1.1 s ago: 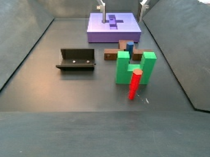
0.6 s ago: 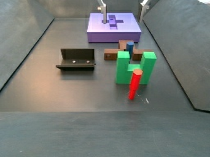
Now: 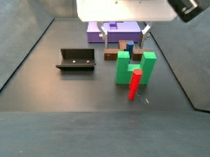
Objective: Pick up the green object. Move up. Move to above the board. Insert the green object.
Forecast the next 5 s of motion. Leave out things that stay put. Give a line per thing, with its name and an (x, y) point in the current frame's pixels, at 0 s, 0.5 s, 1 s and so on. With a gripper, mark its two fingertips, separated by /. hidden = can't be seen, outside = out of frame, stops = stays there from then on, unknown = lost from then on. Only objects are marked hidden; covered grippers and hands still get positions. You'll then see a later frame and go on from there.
green U-shaped block: (135, 68) (135, 68) (135, 68) (134, 68) (132, 67) (132, 67) (132, 66) (134, 59) (142, 27) (148, 1) hidden
gripper: (107, 46)/(138, 46) (106, 52)/(136, 52) (103, 60)/(131, 61) (104, 63)/(132, 64) (111, 63)/(124, 63) (112, 62)/(124, 62) (112, 62)/(124, 63) (112, 53)/(125, 54) (116, 14)/(133, 14) outside outside

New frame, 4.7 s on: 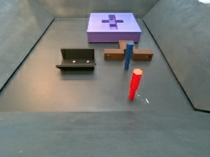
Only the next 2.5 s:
green U-shaped block: hidden hidden hidden hidden (114, 4) (115, 9)
gripper: outside outside outside outside outside (102, 5)/(110, 5)

